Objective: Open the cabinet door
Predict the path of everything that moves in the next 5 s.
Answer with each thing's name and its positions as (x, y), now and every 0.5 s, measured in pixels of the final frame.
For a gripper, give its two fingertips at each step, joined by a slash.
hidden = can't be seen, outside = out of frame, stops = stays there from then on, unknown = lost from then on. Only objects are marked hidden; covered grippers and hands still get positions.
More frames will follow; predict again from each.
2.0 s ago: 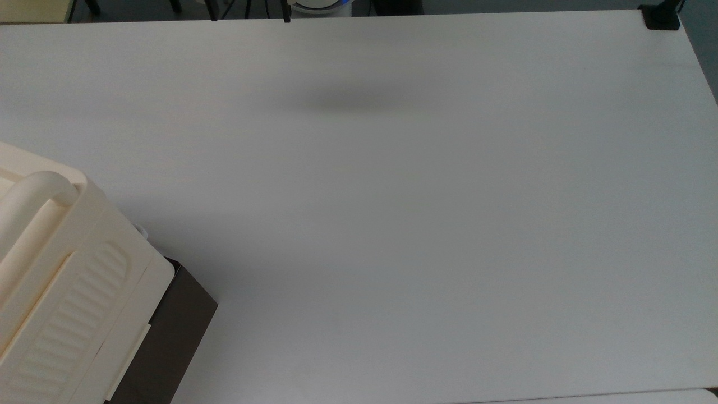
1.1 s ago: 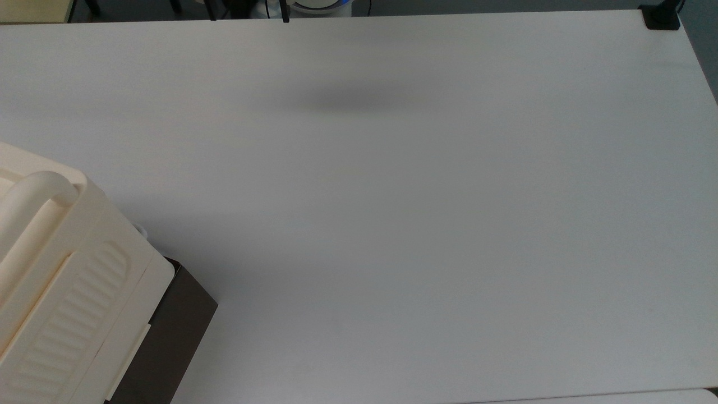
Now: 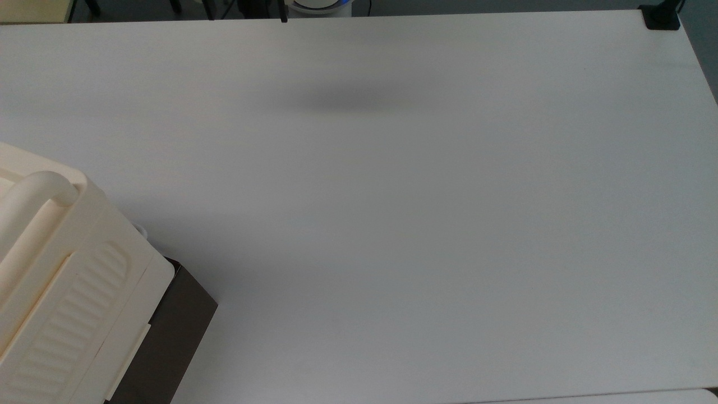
gripper: (220, 20)/(287, 20) (212, 19)/(279, 17) (187, 22)/(255, 21) (161, 72)/(221, 74) (150, 101)/(181, 102) (119, 136)/(154, 140) (101, 171)/(138, 176) (89, 178)/(125, 184) (62, 182)/(98, 190) (63, 188)/(97, 196) (68, 194)/(101, 201)

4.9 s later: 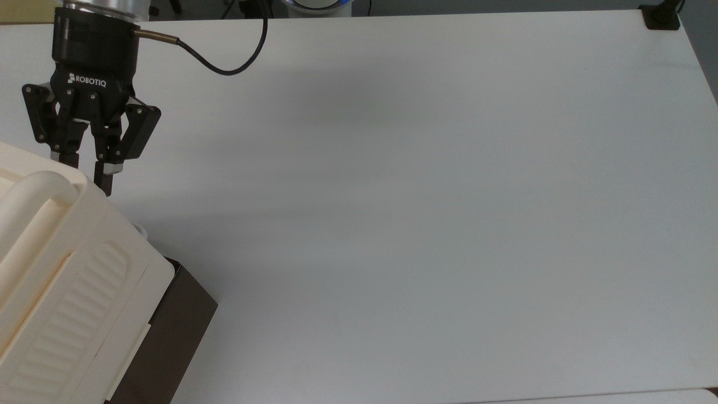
cream cabinet door: hidden hidden hidden (61, 189) (64, 175) (63, 148) (54, 108) (39, 76) (20, 57) (6, 44) (3, 42)
gripper: (67, 193)/(99, 200) (87, 199)/(98, 201) (86, 199)/(97, 201) (89, 194)/(101, 197) (107, 167)/(118, 169) (119, 131)/(130, 133) (102, 88)/(133, 93) (55, 34)/(106, 38) outside outside outside

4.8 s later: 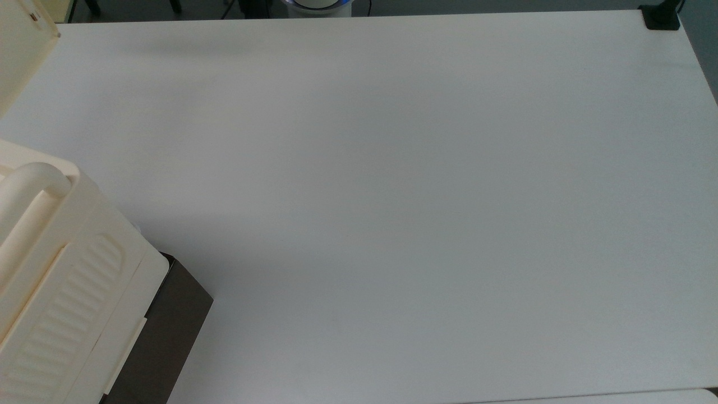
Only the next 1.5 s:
gripper: outside outside (208, 4)/(276, 0) (197, 22)/(265, 20)

